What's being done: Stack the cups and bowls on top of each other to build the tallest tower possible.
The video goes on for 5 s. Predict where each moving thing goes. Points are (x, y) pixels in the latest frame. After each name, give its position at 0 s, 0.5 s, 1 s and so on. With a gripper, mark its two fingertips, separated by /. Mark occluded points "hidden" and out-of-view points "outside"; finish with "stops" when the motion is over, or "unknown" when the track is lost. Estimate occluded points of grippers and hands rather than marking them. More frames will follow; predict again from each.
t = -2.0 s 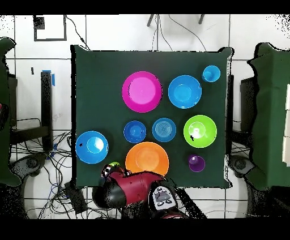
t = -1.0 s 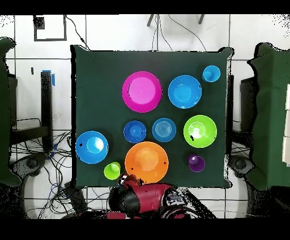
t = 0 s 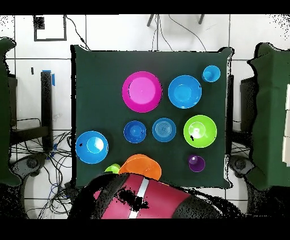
lime green cup: (112, 173) (112, 173) (112, 173) (109, 173) (99, 175) (98, 177) stops
gripper: (144, 183)/(144, 183) (145, 184)/(145, 184) (146, 184)/(146, 184) (147, 180)/(147, 180) (146, 177)/(146, 177) (145, 174)/(145, 174) (145, 172)/(145, 172) (148, 173)/(148, 173) (152, 174)/(152, 174) (151, 178)/(151, 178) (147, 176)/(147, 176)

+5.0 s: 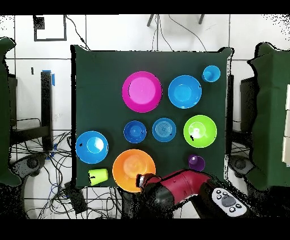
gripper: (146, 175)/(146, 175) (143, 174)/(143, 174) (142, 172)/(142, 172) (144, 173)/(144, 173) (139, 172)/(148, 172) (141, 174)/(149, 174) (144, 174)/(153, 173) (147, 175)/(156, 174) (146, 173)/(155, 173) (146, 171)/(154, 170) (147, 171)/(155, 169)

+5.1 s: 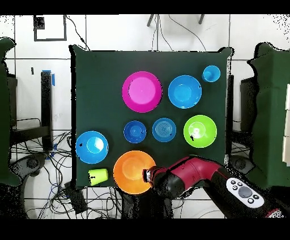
large orange bowl: (135, 173) (134, 173) (133, 173) (133, 173) (133, 173) (133, 173) (132, 174) (129, 174) (130, 174) (134, 169) (141, 162)
gripper: (147, 171)/(155, 169) (147, 169)/(155, 168) (150, 170)/(158, 169) (148, 171)/(156, 170) (146, 170)/(154, 169) (145, 170)/(153, 168) (144, 170)/(152, 169) (148, 170)/(148, 170) (148, 169)/(148, 169) (153, 165)/(153, 165) (161, 165)/(161, 165)

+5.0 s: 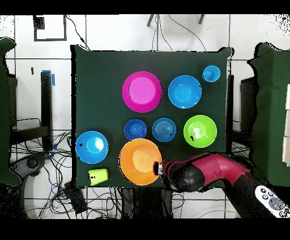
large orange bowl: (141, 162) (141, 161) (138, 161) (135, 161) (130, 162) (123, 159) (121, 151) (119, 143) (119, 134) (124, 125) (122, 119)
gripper: (161, 165)/(161, 165) (160, 165)/(160, 165) (157, 165)/(157, 165) (157, 166)/(157, 166) (148, 168)/(148, 168) (143, 164)/(143, 164) (141, 157)/(141, 157) (141, 146)/(141, 146) (143, 133)/(143, 133) (147, 123)/(147, 123) (144, 116)/(144, 116)

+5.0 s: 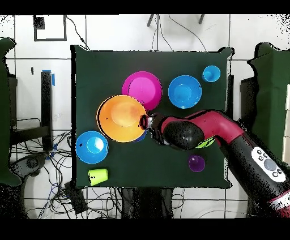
large orange bowl: (122, 118) (120, 114) (121, 108) (123, 106) (125, 107) (128, 109) (129, 106) (131, 102) (135, 101) (136, 101) (138, 101)
gripper: (144, 116)/(144, 116) (142, 111)/(142, 111) (143, 105)/(143, 105) (145, 101)/(145, 101) (148, 103)/(148, 103) (150, 104)/(150, 104) (151, 100)/(151, 100) (153, 97)/(153, 97) (157, 96)/(157, 96) (158, 97)/(158, 97) (160, 99)/(160, 99)

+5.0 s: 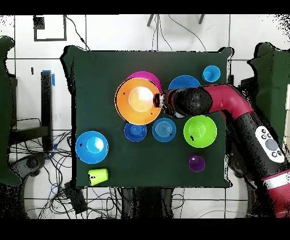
large orange bowl: (138, 101) (139, 101) (137, 101) (134, 99) (133, 99) (132, 98) stops
gripper: (159, 98)/(159, 98) (160, 98)/(160, 98) (158, 98)/(158, 98) (154, 99)/(154, 99) (153, 98)/(153, 98) (153, 95)/(153, 95) (152, 94)/(152, 94) (153, 92)/(153, 92) (154, 91)/(154, 91) (153, 92)/(153, 92) (152, 94)/(152, 94)

